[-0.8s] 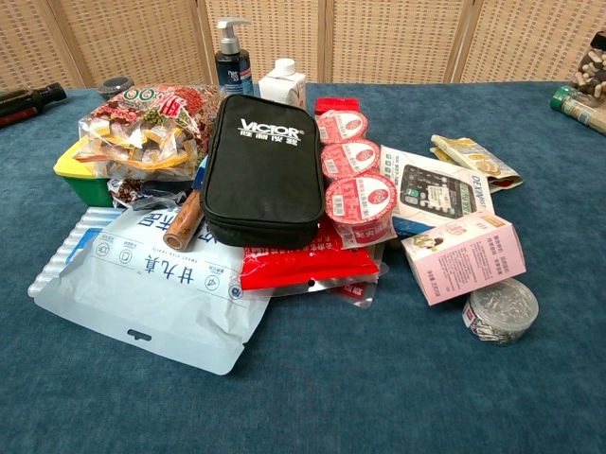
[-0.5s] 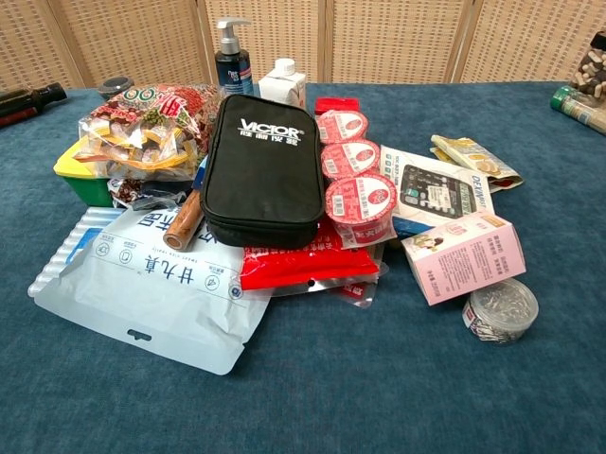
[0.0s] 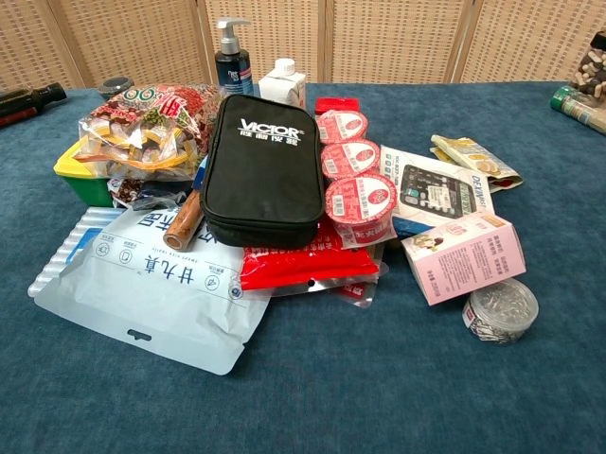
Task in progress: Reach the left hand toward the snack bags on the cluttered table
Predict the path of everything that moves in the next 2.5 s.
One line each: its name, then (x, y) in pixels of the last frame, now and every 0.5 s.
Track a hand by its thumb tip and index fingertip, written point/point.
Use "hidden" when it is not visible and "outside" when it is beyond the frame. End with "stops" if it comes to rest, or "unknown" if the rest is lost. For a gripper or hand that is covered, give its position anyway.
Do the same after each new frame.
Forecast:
clear bag of colorful snacks: (151, 131) (151, 131) (156, 131) (165, 130) (165, 115) (163, 97)
left robot hand: outside outside (133, 159)/(179, 64) (148, 161)/(191, 81) (154, 137)/(186, 64) (155, 112)/(181, 43)

